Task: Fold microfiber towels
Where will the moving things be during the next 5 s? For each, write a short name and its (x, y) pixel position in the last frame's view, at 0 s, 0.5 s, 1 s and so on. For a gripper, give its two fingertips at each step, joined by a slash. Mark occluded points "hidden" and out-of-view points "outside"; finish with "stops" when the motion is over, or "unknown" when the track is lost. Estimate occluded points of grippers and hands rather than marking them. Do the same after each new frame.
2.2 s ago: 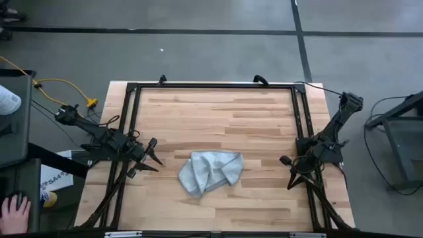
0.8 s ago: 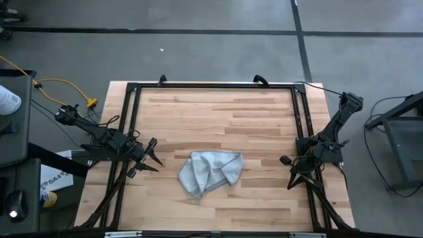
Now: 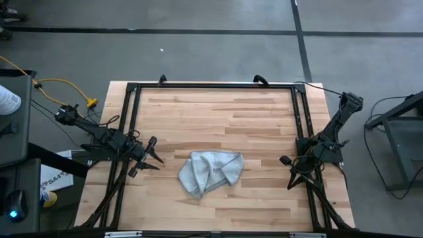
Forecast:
robot's left gripper: (164, 164)/(160, 170) (166, 156)/(163, 162) (167, 148)/(165, 154) (169, 145)/(168, 151) (172, 144)/(171, 151) (183, 153)/(182, 160) (188, 156)/(187, 163) (192, 157)/(191, 163) (190, 158)/(188, 164) stops
robot's right gripper: (287, 189)/(287, 189) (288, 189)/(288, 189) (279, 171)/(279, 171) (266, 145)/(266, 144) (250, 138)/(250, 138) (229, 141)/(229, 140) (223, 143)/(223, 143) (229, 152)/(229, 152) (228, 163)/(228, 163) (224, 166)/(224, 166) (222, 170)/(221, 167)

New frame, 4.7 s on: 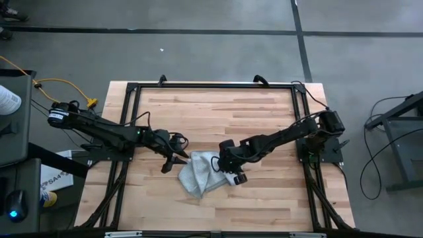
robot's left gripper: (189, 158)/(187, 164) (190, 160)/(189, 165) (190, 160)/(189, 165) (190, 160)/(189, 165) (189, 160)/(188, 165) (189, 160)/(188, 165) (189, 152)/(188, 158) (195, 151)/(194, 157) (196, 148)/(196, 154) (194, 146)/(194, 152) (193, 148)/(193, 151)

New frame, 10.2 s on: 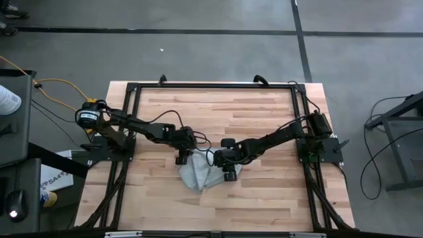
light blue microfiber towel: (208, 169) (208, 169) (208, 169) (208, 169) (208, 169) (207, 167) (205, 164) (205, 158) (207, 148) (212, 132) (216, 118)
robot's left gripper: (191, 148)/(191, 153) (191, 148)/(191, 153) (191, 148)/(191, 153) (191, 148)/(191, 153) (191, 149)/(191, 152) (191, 151)/(191, 151) (193, 142)/(193, 143) (192, 129)/(192, 129) (191, 117)/(191, 117) (188, 105)/(188, 105) (190, 92)/(190, 92)
robot's right gripper: (221, 166)/(221, 160) (222, 166)/(221, 161) (221, 163)/(221, 162) (221, 161)/(221, 161) (222, 161)/(222, 161) (221, 159)/(221, 159) (227, 146)/(227, 146) (232, 139)/(232, 139) (238, 125)/(238, 125) (248, 110)/(248, 110) (251, 103)/(251, 103)

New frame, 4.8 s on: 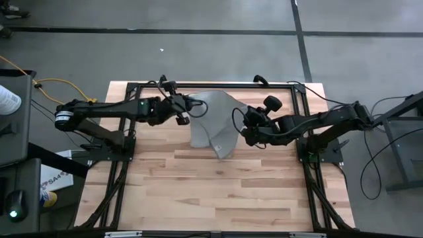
light blue microfiber towel: (215, 120) (217, 115) (220, 103) (220, 98) (218, 95) (216, 91) (213, 109) (211, 137) (210, 144) (209, 150) (209, 153)
robot's left gripper: (188, 95)/(188, 95) (188, 88)/(188, 88) (184, 80)/(184, 80) (181, 71)/(181, 71) (177, 73)/(177, 73) (173, 64)/(173, 64) (175, 101)/(175, 101) (171, 136)/(171, 136) (174, 152)/(174, 157) (174, 152)/(174, 158) (179, 151)/(179, 157)
robot's right gripper: (250, 105)/(250, 105) (254, 97)/(254, 97) (262, 86)/(262, 86) (266, 81)/(266, 81) (269, 79)/(269, 79) (269, 71)/(269, 71) (260, 97)/(260, 97) (256, 136)/(256, 136) (252, 156)/(253, 153) (246, 158)/(249, 152) (237, 160)/(239, 156)

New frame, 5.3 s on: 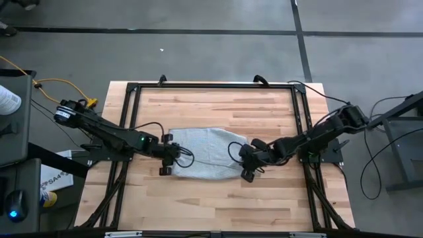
robot's left gripper: (178, 155)/(178, 160) (175, 158)/(175, 163) (171, 164)/(172, 169) (172, 164)/(173, 169) (176, 170)/(176, 174) (173, 177)/(172, 181) (176, 173)/(175, 178) (177, 167)/(175, 171) (182, 163)/(181, 168) (181, 174)/(179, 178) (179, 157)/(178, 162)
robot's right gripper: (240, 164)/(241, 160) (243, 168)/(245, 164) (243, 170)/(245, 166) (242, 171)/(243, 167) (241, 172)/(243, 168) (241, 172)/(243, 168) (242, 174)/(243, 169) (232, 177)/(233, 173) stops

